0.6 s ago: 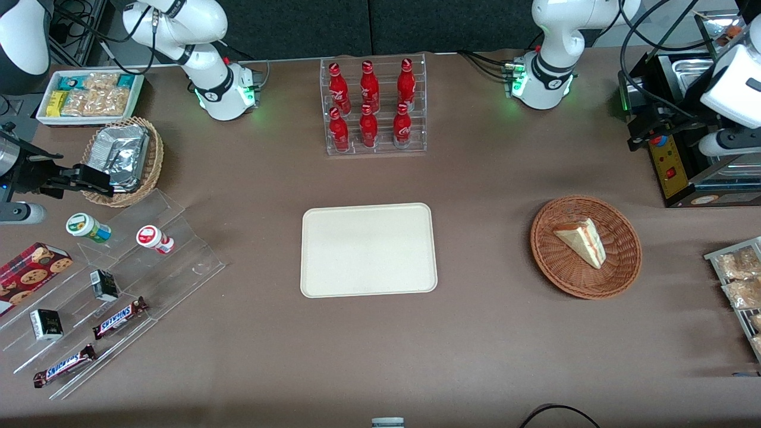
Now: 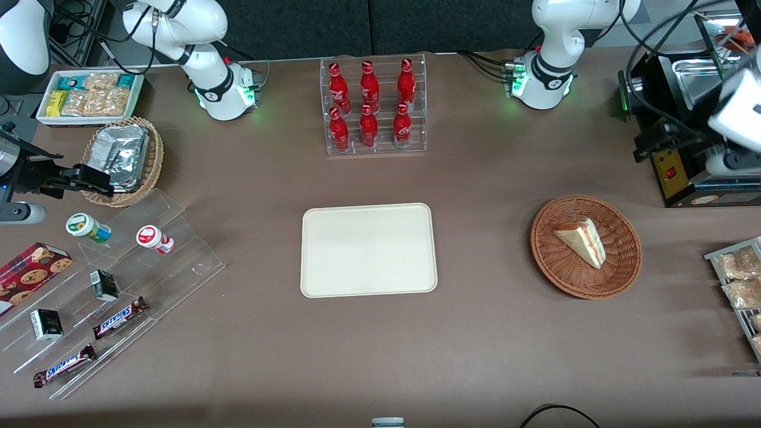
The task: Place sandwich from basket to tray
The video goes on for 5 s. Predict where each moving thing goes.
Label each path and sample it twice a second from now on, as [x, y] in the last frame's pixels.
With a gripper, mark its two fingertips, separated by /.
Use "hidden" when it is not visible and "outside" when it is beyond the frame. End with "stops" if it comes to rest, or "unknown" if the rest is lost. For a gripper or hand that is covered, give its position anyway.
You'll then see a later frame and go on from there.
triangular sandwich: [583, 243] [583, 243] [583, 243] [583, 243] [583, 243] [583, 245] [585, 245] [583, 243] [557, 233] [495, 229] [430, 229]
gripper: [638, 158]/[688, 151] [651, 203]/[692, 189] [618, 224]/[647, 204] [598, 231]/[619, 208] [588, 238]/[606, 215] [571, 243]/[590, 222] [574, 239]/[583, 230] [591, 230]/[597, 225] [558, 216]/[564, 213] [487, 208]/[493, 207] [427, 204]/[433, 203]

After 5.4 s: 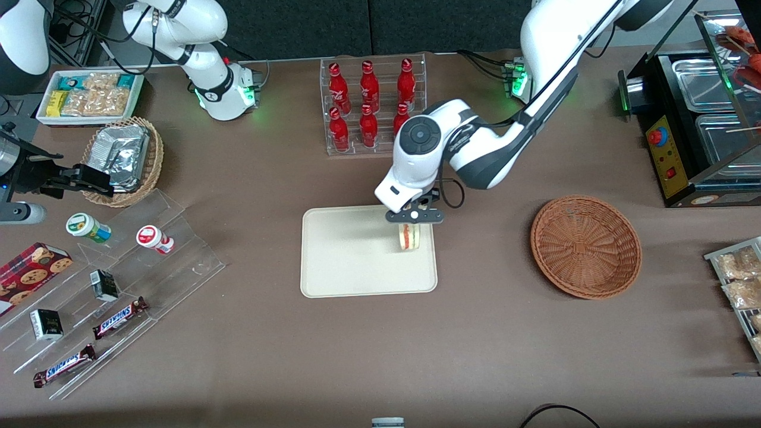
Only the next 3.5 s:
triangular sandwich: [409, 232] [405, 245] [398, 244] stops
gripper: [408, 207]/[413, 207] [403, 225]/[408, 225] [394, 228]/[400, 228] [384, 230]/[412, 228] [401, 230]/[437, 220] [470, 212]/[508, 192] [534, 196]/[578, 180] [636, 166]/[685, 156]

